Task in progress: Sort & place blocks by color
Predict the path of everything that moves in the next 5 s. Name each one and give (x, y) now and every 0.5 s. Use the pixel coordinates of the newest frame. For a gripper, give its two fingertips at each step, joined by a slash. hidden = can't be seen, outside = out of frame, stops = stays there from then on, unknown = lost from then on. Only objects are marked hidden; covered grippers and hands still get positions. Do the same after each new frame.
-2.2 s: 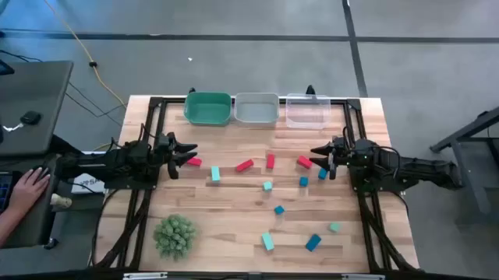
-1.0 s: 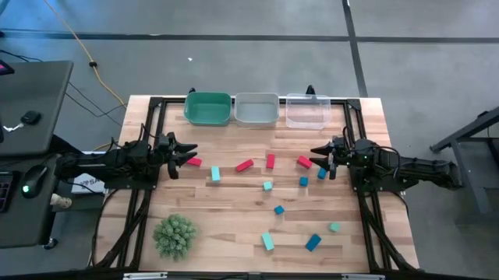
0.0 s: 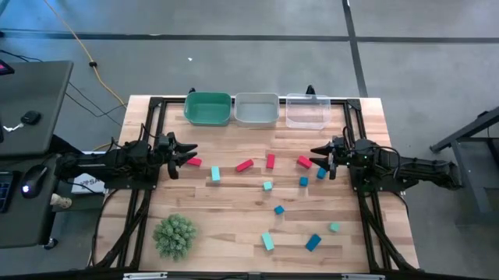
robot's left gripper: (197, 149)/(198, 153) (197, 149)/(198, 153) (197, 148)/(198, 152) (197, 148)/(197, 151) (196, 146)/(197, 149) (190, 135)/(189, 137) (195, 134)/(197, 138) (200, 134)/(202, 139) (207, 135)/(210, 140) (210, 147)/(215, 148) (213, 161)/(218, 162)

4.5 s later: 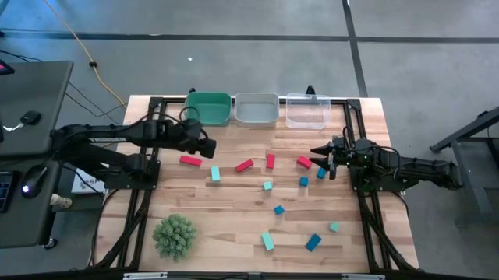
long mint green block: (215, 173) (215, 173) (215, 173) hidden hidden hidden hidden (223, 110) (210, 86) hidden hidden
robot's left gripper: (210, 147)/(215, 148) (213, 161)/(218, 162) (212, 170)/(218, 171) (214, 174)/(220, 174) (215, 175)/(218, 176) (220, 178)/(220, 179) (232, 155)/(232, 155) (225, 113)/(225, 114) (210, 91)/(210, 92) (206, 102)/(207, 103) (214, 112)/(214, 112)

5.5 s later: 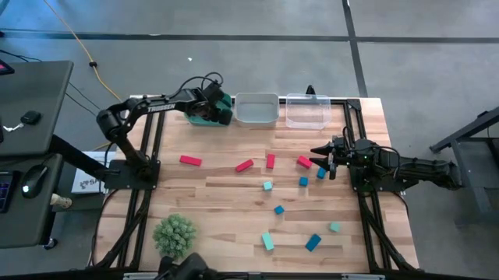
robot's left gripper: (216, 117)/(217, 117) (218, 117)/(219, 117) (218, 115)/(221, 116) (219, 114)/(222, 114) (228, 104)/(230, 104) (227, 94)/(229, 95) (217, 90)/(218, 92) (213, 89)/(214, 91) stops
robot's right gripper: (309, 159)/(310, 151) (309, 159)/(310, 151) (309, 159)/(310, 151) (309, 159)/(310, 151) (309, 159)/(310, 151) (309, 156)/(310, 150) (319, 142)/(316, 136) (341, 127)/(337, 119) (321, 128)/(325, 121) (316, 147)/(322, 139) (310, 161)/(316, 154)

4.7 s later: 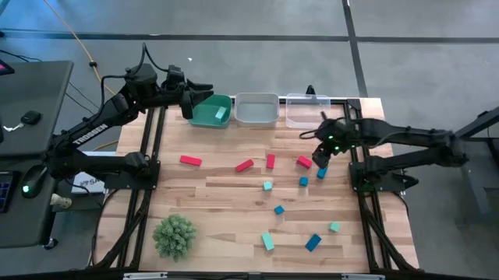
red block: (305, 162) (305, 162) (305, 162) (305, 162) (300, 157) (294, 152) (288, 140) hidden hidden hidden hidden
robot's right gripper: (312, 155)/(318, 148) (309, 163)/(315, 156) (306, 166)/(312, 158) (305, 166)/(311, 158) (305, 168)/(310, 160) (304, 165)/(306, 161) (289, 144)/(292, 140) (298, 110)/(302, 107) (304, 104)/(308, 103) (306, 114)/(310, 112) (304, 113)/(309, 112)

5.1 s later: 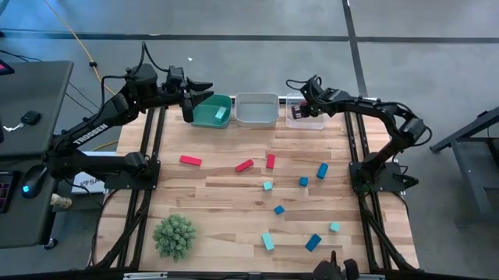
robot's left gripper: (212, 87)/(214, 91) (212, 87)/(213, 91) (212, 87)/(213, 91) (212, 87)/(213, 91) (212, 85)/(214, 92) (212, 87)/(214, 93) (215, 91)/(217, 99) (231, 110)/(232, 118) (249, 135)/(250, 144) (259, 156)/(260, 164) (264, 168)/(266, 175)
robot's right gripper: (304, 111)/(308, 110) (302, 112)/(306, 111) (302, 117)/(306, 115) (301, 121)/(306, 119) (301, 120)/(307, 118) (298, 108)/(305, 106) (292, 99)/(299, 97) (287, 88)/(294, 86) (289, 74)/(296, 70) (291, 77)/(298, 72) (293, 80)/(300, 75)

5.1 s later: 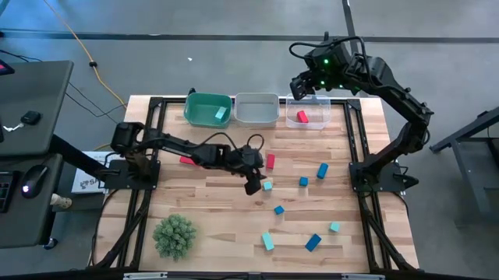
mint green cube: (267, 186) (267, 186) (267, 186) (267, 186) (267, 186) (269, 187) (270, 180) (271, 173) (271, 166) (252, 142) (232, 118)
robot's left gripper: (264, 171)/(266, 178) (263, 175)/(265, 182) (264, 180)/(266, 188) (264, 183)/(266, 191) (266, 183)/(267, 190) (268, 186)/(269, 191) (269, 189)/(269, 190) (269, 190)/(269, 191) (271, 168)/(271, 168) (256, 122)/(256, 122) (229, 101)/(229, 101)

